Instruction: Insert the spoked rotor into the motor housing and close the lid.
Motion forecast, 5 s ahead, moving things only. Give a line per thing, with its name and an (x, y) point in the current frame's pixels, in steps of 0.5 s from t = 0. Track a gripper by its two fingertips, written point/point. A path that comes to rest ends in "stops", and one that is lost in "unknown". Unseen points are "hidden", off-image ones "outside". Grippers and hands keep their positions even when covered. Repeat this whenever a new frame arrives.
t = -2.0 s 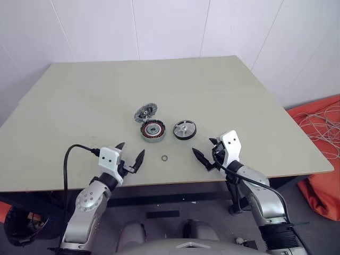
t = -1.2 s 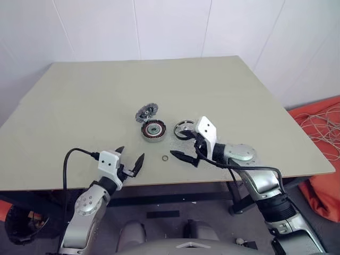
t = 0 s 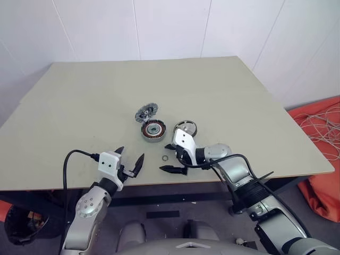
small metal ring: (165, 158) (165, 158) (165, 158) (165, 158) (165, 158) (165, 158) (159, 153) (152, 138) (152, 134) (152, 129) (152, 129)
right gripper: (159, 168)/(164, 147) (161, 166)/(165, 149) (162, 164)/(165, 152) (161, 164)/(165, 150) (156, 166)/(160, 150) (160, 161)/(161, 153) (154, 156)/(156, 149) (148, 141)/(150, 135) (149, 135)/(150, 130) (149, 130)/(150, 125) (148, 131)/(149, 126)

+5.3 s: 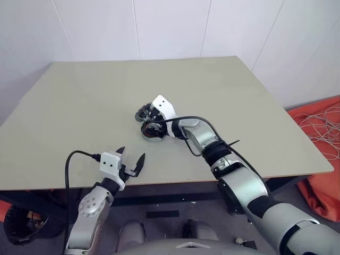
right gripper: (147, 132)/(148, 126) (147, 130)/(149, 125) (147, 131)/(148, 126) (149, 131)/(150, 125) (151, 129)/(152, 124) (152, 127)/(154, 122) (148, 128)/(149, 123) (148, 130)/(149, 124) (166, 121)/(173, 113) (192, 122)/(207, 114) (189, 128)/(193, 131)

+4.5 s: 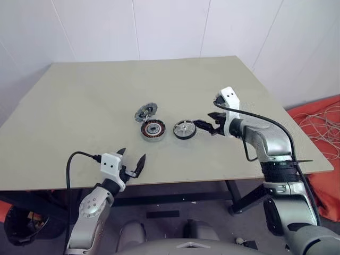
spoked rotor: (185, 130) (185, 130) (185, 130) (184, 128) (183, 127) (176, 124) (166, 124) (163, 124) (158, 123) (152, 124) (150, 124)
right gripper: (192, 122)/(207, 114) (189, 128)/(193, 131) (188, 126)/(195, 131) (188, 126)/(193, 130) (189, 126)/(192, 130) (182, 123)/(185, 127) (173, 123)/(175, 127) (170, 122)/(173, 127) (163, 122)/(166, 126) (157, 121)/(160, 126) (155, 122)/(158, 126)

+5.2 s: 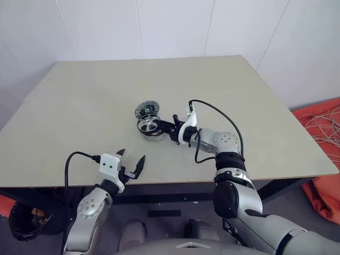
spoked rotor: (149, 124) (150, 124) (153, 126) (155, 129) (157, 130) stops
motor housing with copper coils: (153, 130) (153, 131) (154, 131) (155, 131) (157, 132) stops
gray motor lid: (147, 110) (148, 110) (149, 111) (149, 112) (149, 114) stops
right gripper: (155, 122)/(158, 126) (156, 122)/(159, 126) (158, 123)/(162, 129) (160, 121)/(166, 130) (165, 122)/(170, 129) (170, 123)/(173, 127) (160, 123)/(164, 128) (156, 128)/(159, 130) (154, 132)/(156, 129) (155, 143)/(156, 134) (158, 148)/(157, 133)

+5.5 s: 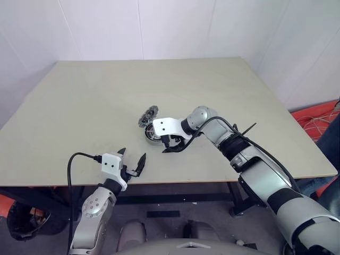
spoked rotor: (157, 132) (157, 132) (158, 132) (158, 131) (174, 133) (173, 134) (173, 135) (174, 135) (174, 135) (174, 135) (181, 137)
motor housing with copper coils: (157, 134) (157, 134) (158, 134) (158, 133) (174, 135) (173, 136) (173, 137) (174, 137) (174, 137) (174, 137) (181, 140)
gray motor lid: (148, 116) (148, 116) (149, 116) (150, 115) (166, 117) (167, 118) (167, 118) (167, 119) (167, 119) (167, 119) (178, 120)
right gripper: (161, 152)/(158, 133) (162, 143)/(158, 130) (162, 142)/(158, 130) (161, 141)/(159, 130) (178, 143)/(175, 132) (162, 146)/(161, 133) (166, 151)/(165, 129) (169, 151)/(167, 129) (172, 149)/(170, 132) (173, 147)/(171, 132) (177, 148)/(176, 132)

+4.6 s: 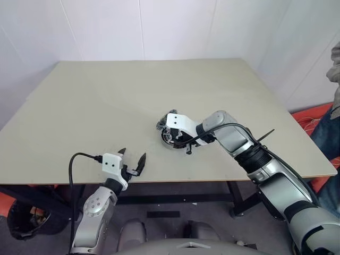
spoked rotor: (174, 135) (181, 137) (175, 139) (172, 140) stops
motor housing with copper coils: (174, 137) (180, 140) (175, 142) (172, 143) stops
gray motor lid: (167, 120) (178, 120) (175, 121) stops
right gripper: (173, 147)/(172, 132) (175, 147)/(176, 132) (166, 144)/(170, 134) (161, 141)/(164, 130) (168, 143)/(168, 126) (177, 151)/(175, 131) (179, 155)/(178, 133) (178, 151)/(178, 134) (175, 154)/(174, 135) (171, 157)/(171, 136) (168, 159)/(169, 136)

